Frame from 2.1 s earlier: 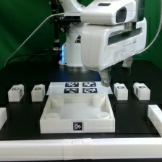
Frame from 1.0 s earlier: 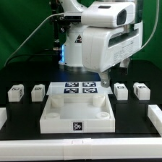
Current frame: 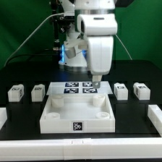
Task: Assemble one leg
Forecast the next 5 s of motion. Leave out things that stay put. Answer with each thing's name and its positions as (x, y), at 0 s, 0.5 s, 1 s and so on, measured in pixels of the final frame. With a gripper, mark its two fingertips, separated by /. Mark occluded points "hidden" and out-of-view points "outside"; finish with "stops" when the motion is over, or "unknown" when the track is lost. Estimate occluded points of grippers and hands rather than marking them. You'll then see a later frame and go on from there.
white square tabletop: (78, 113) (78, 113) (78, 114) (79, 115) (80, 116) (90, 119) (112, 125) (120, 125) (121, 125) stops
gripper: (96, 86)/(91, 78) (78, 100)/(77, 90) (77, 105)/(76, 96) (77, 101)/(77, 100) (77, 101)/(76, 100) (84, 103)/(84, 102) (105, 110)/(104, 109) (114, 110)/(113, 109) (114, 110)/(113, 109) (115, 115)/(112, 104) (114, 116)/(111, 103)

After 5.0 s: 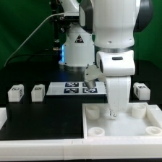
gripper: (114, 116)/(111, 103) (114, 116)/(111, 103) (121, 97)/(125, 87) (139, 92)/(159, 86) (139, 92)/(161, 87) (139, 86)/outside (138, 87)/(160, 85) (136, 91)/(157, 90) (136, 91)/(155, 90) (141, 91)/(150, 90) (141, 91)/(150, 90)

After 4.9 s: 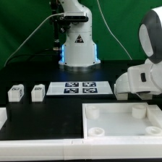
white table leg with tags: (143, 91) (143, 91) (143, 72) (146, 57) (146, 62) (145, 64) (146, 72) (146, 94) (150, 103) (153, 111) (154, 113)
gripper: (141, 91)/(150, 90) (141, 91)/(150, 90) (139, 74)/(149, 72) (141, 53)/(152, 51) (137, 58)/(149, 57) (139, 62)/(153, 60) (136, 65)/(150, 62) (140, 90)/(154, 88) (144, 96)/(157, 93) (146, 102)/(160, 100) (147, 107)/(161, 105)

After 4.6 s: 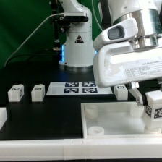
gripper: (146, 105)/(160, 102) (147, 107)/(161, 105) (142, 108)/outside (138, 109)/outside (138, 109)/outside (137, 93)/outside (141, 98)/outside (142, 110)/outside (147, 108)/outside (149, 108)/outside (155, 108)/outside

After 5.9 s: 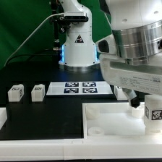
gripper: (139, 107)/outside (134, 111)/outside (142, 112)/outside (147, 111)/outside (146, 112)/(161, 112) (146, 112)/(161, 112) (148, 111)/outside (157, 111)/outside (157, 106)/outside (145, 105)/outside (142, 111)/outside

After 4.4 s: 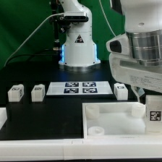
gripper: (146, 104)/outside (141, 109)/outside (150, 111)/outside (153, 110)/outside (155, 112)/(161, 115) (148, 110)/outside (146, 110)/outside (144, 113)/outside (150, 111)/outside (149, 111)/outside (151, 110)/(159, 114)

